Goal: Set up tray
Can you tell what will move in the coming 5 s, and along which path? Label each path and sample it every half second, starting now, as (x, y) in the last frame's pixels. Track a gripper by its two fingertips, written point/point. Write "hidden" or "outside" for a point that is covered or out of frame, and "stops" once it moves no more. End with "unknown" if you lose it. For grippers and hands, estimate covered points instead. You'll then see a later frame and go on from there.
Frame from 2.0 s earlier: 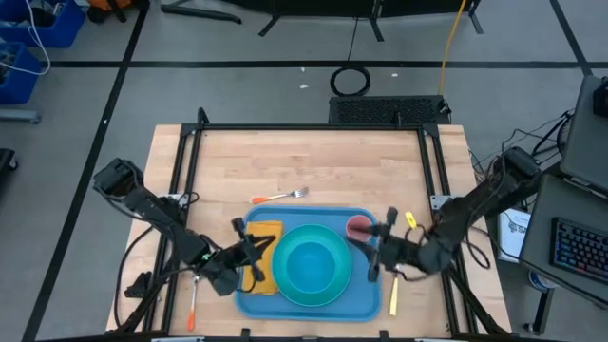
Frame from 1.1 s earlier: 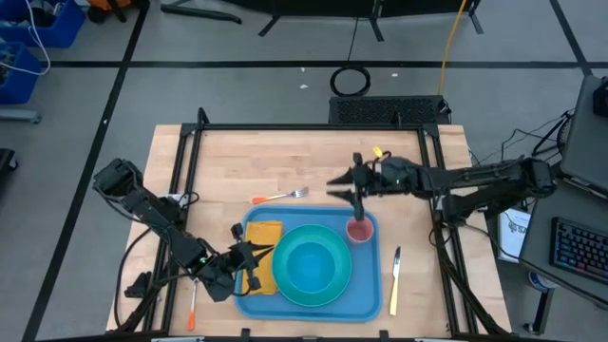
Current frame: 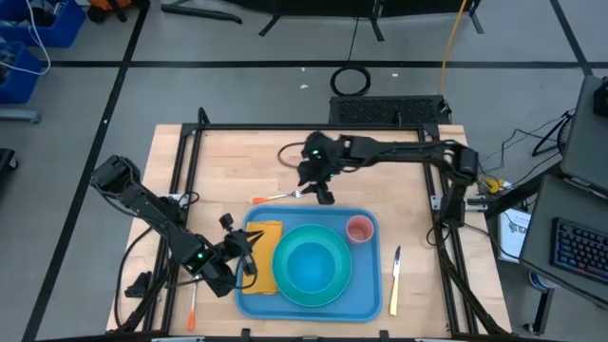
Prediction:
robot's left gripper: (263, 231)/(264, 232) (261, 232)/(262, 234) (260, 233)/(261, 235) (260, 233)/(261, 235) (260, 233)/(261, 235) (260, 233)/(261, 235) (260, 233)/(261, 235) (260, 234)/(261, 235) (260, 234)/(261, 235) (261, 236)/(261, 237) (263, 247)/(264, 249)
robot's right gripper: (300, 193)/(298, 187) (292, 194)/(290, 188) (286, 196)/(285, 190) (283, 197)/(282, 191) (286, 200)/(284, 194) (286, 199)/(285, 194) (286, 199)/(285, 196) (284, 199)/(284, 198) (282, 192)/(282, 192) (282, 190)/(282, 190) (288, 191)/(288, 191)

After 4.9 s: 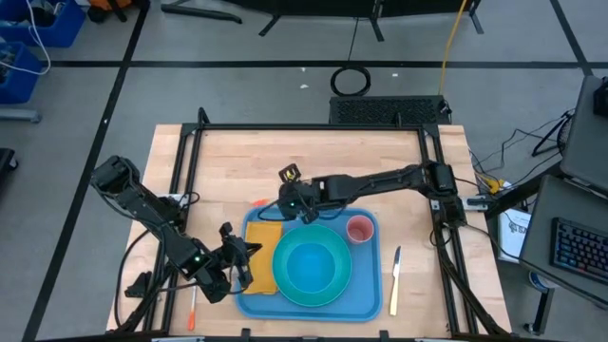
fork with orange handle: (280, 198) (285, 211) (289, 224) (292, 236) (291, 240) (289, 245) (287, 249) (284, 247) (280, 244) (275, 239) (266, 239)
robot's left gripper: (262, 244)/(263, 246) (268, 257)/(269, 259) (269, 254)/(270, 256) (268, 249)/(271, 260) (275, 254)/(277, 265) (276, 255)/(277, 264) (276, 258)/(276, 259) (276, 253)/(276, 253) (273, 247)/(273, 247) (267, 247)/(267, 247) (255, 261)/(255, 261)
robot's right gripper: (286, 191)/(286, 191) (296, 205)/(296, 205) (300, 220)/(300, 220) (302, 227)/(302, 227) (297, 230)/(297, 230) (297, 233)/(297, 233) (297, 237)/(297, 237) (294, 236)/(291, 234) (290, 229)/(284, 223) (295, 216)/(291, 208) (302, 214)/(300, 204)

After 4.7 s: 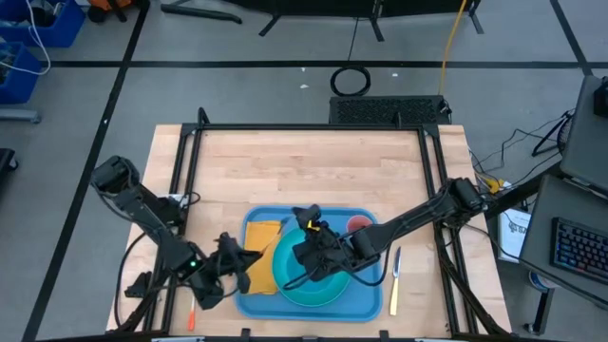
fork with orange handle: (274, 237) (262, 241) (258, 248) stops
robot's left gripper: (263, 254)/(263, 254) (253, 264)/(253, 264) (250, 277)/(250, 277) (254, 283)/(255, 283) (253, 285)/(253, 285) (253, 282)/(254, 282) stops
robot's right gripper: (297, 216)/(293, 208) (304, 212)/(303, 202) (311, 210)/(310, 200) (318, 204)/(320, 193) (322, 209)/(325, 199) (322, 211)/(326, 201) (322, 210)/(326, 201) (330, 203)/(334, 194) stops

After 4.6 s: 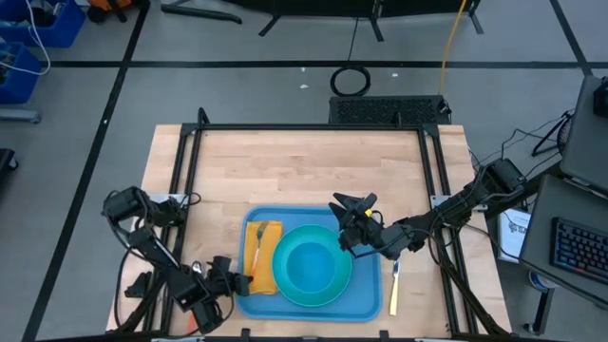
robot's left gripper: (252, 277)/(253, 277) (251, 279)/(252, 279) (249, 279)/(251, 279) (246, 283)/(249, 284) (248, 273)/(250, 275) (247, 265)/(248, 269) (246, 264)/(247, 268) (248, 261)/(250, 265) (254, 261)/(256, 264) (250, 267)/(254, 270) (229, 287)/(231, 287)
robot's right gripper: (330, 202)/(334, 193) (330, 203)/(334, 194) (330, 203)/(334, 194) (329, 204)/(334, 195) (318, 212)/(323, 204) (294, 205)/(294, 198) (288, 191)/(287, 186) (283, 187)/(282, 182) (286, 208)/(284, 202) (295, 224)/(292, 218) (307, 218)/(304, 212)

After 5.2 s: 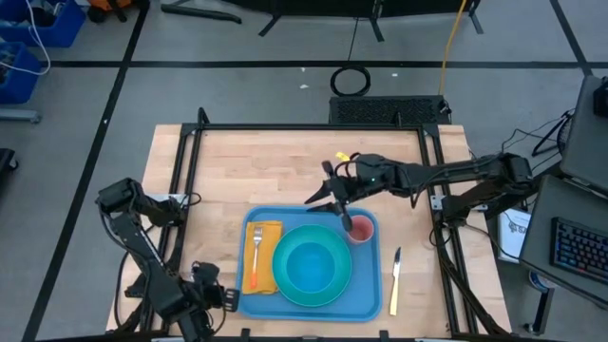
spoon with orange handle: hidden hidden hidden hidden hidden hidden (202, 293) (214, 283) (231, 269) (248, 255) (256, 251)
robot's left gripper: (225, 291)/(225, 291) (190, 295)/(202, 297) (188, 294)/(202, 296) (188, 293)/(201, 296) (192, 292)/(205, 295) (201, 294)/(203, 294) (207, 291)/(208, 291) (215, 284)/(216, 284) (231, 273)/(231, 274) (250, 254)/(250, 254) (261, 243)/(261, 243)
robot's right gripper: (306, 210)/(304, 204) (305, 211)/(303, 205) (307, 219)/(304, 213) stops

